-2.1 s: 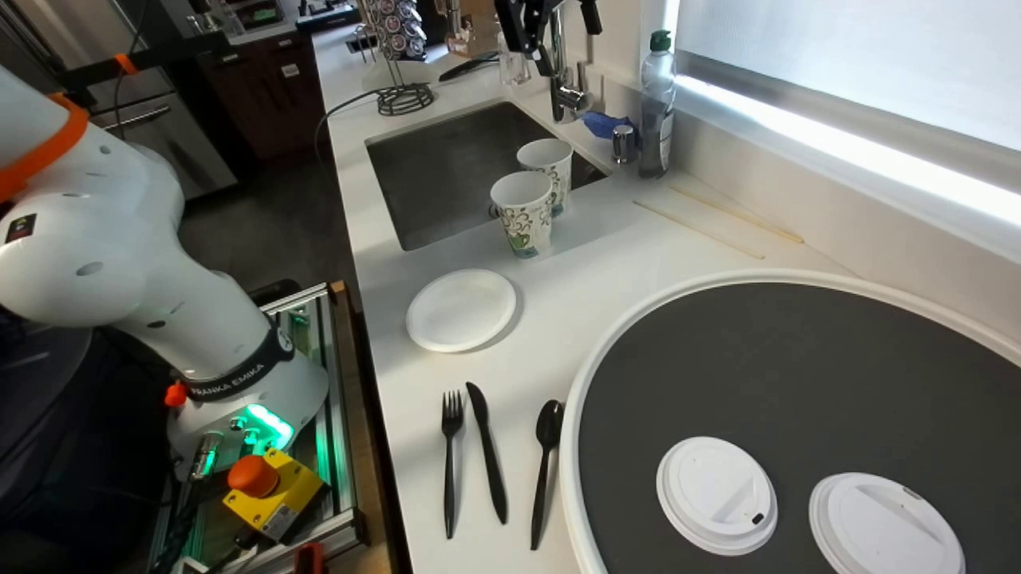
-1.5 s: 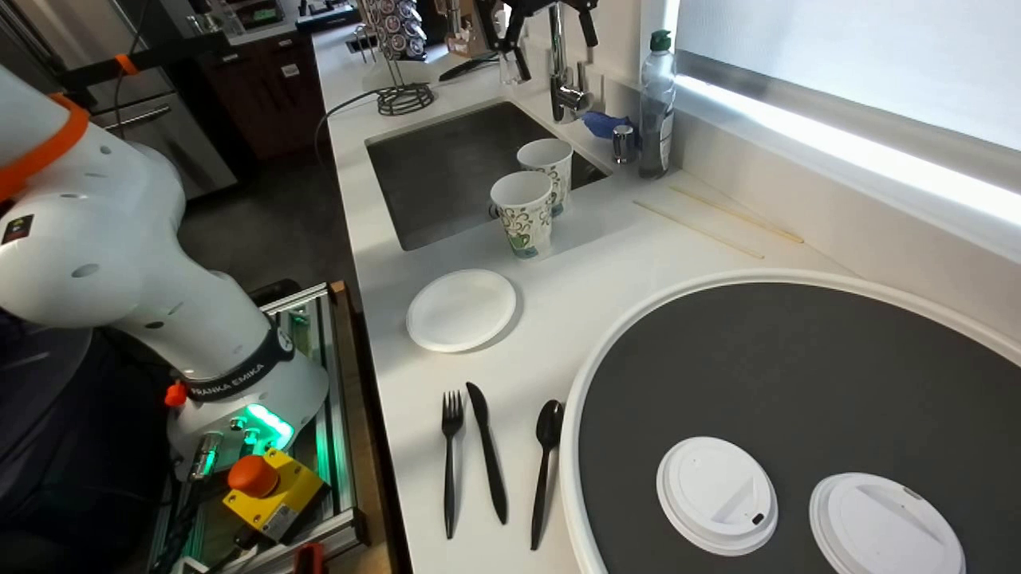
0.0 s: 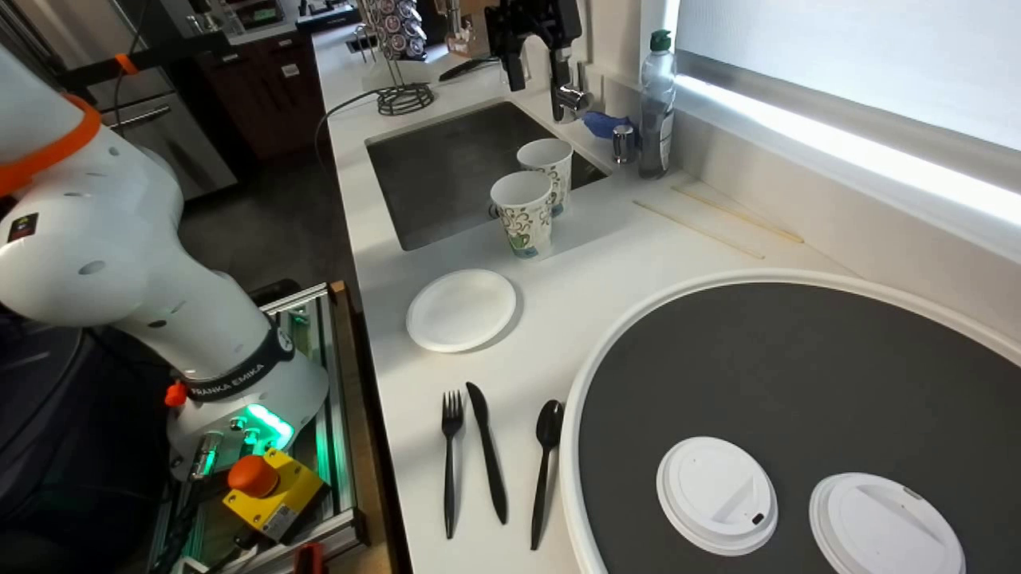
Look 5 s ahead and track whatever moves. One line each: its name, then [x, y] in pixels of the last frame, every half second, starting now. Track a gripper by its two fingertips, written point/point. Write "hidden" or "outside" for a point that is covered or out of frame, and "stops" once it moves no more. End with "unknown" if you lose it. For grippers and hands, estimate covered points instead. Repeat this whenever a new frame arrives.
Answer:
gripper: [563, 85]/[521, 91] [554, 87]/[527, 90] [536, 97]/[525, 95] [527, 117]/[527, 108] [526, 118]/[527, 109] [521, 126]/[536, 113] [515, 138]/[538, 121] [520, 156]/[543, 132] [516, 172]/[539, 147] [511, 179]/[535, 155] [518, 183]/[537, 163]

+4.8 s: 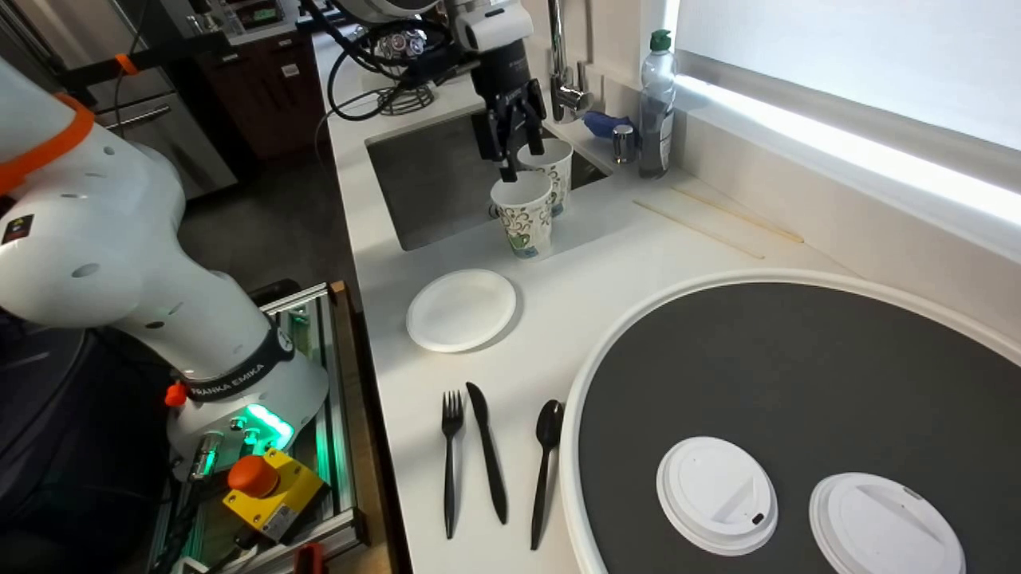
patterned paper cup: [523, 214] [522, 212] [520, 209] [532, 206] [570, 202] [616, 217] [659, 242] [689, 263] [698, 280] [693, 291] [690, 297]
patterned paper cup: [546, 177] [545, 180] [544, 183] [555, 180] [596, 173] [645, 184] [692, 206] [727, 224] [737, 243] [731, 255] [728, 260]
gripper: [512, 182]/[537, 157] [523, 185]/[534, 174] [531, 179]/[533, 177] [537, 177]/[539, 175] [582, 163]/[583, 161] [630, 177]/[631, 175] [674, 201]/[676, 199] [708, 219]/[710, 217] [716, 236]/[718, 234] [711, 247]/[712, 245] [709, 253]/[711, 251]

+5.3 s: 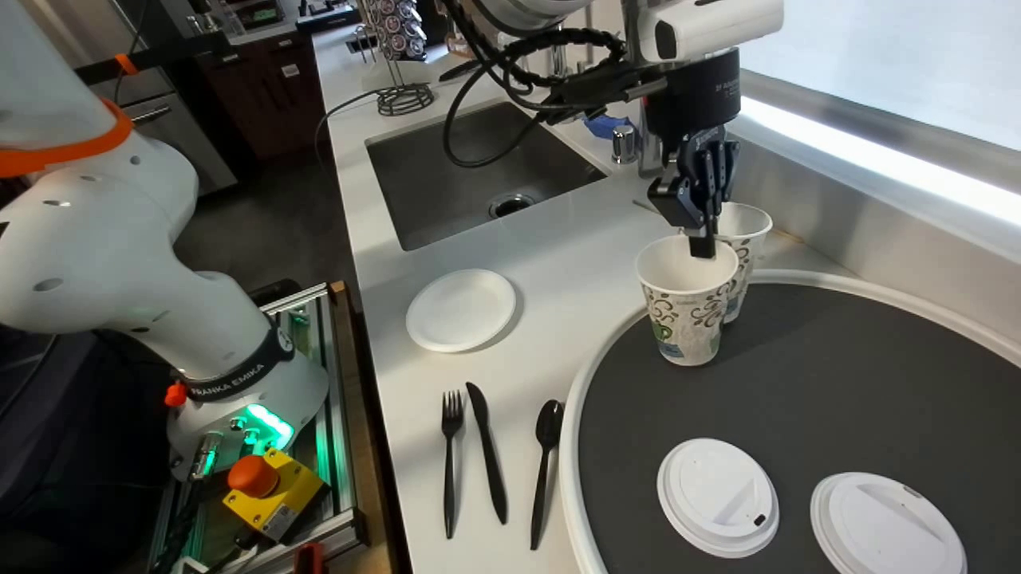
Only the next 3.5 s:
gripper: [705, 257]/[707, 255] [684, 279]/[706, 258] [672, 280]/[713, 244] [678, 275]/[719, 238] [670, 278]/[710, 243] [678, 266]/[718, 231] [700, 225]/[740, 189] [705, 168]/[746, 131]

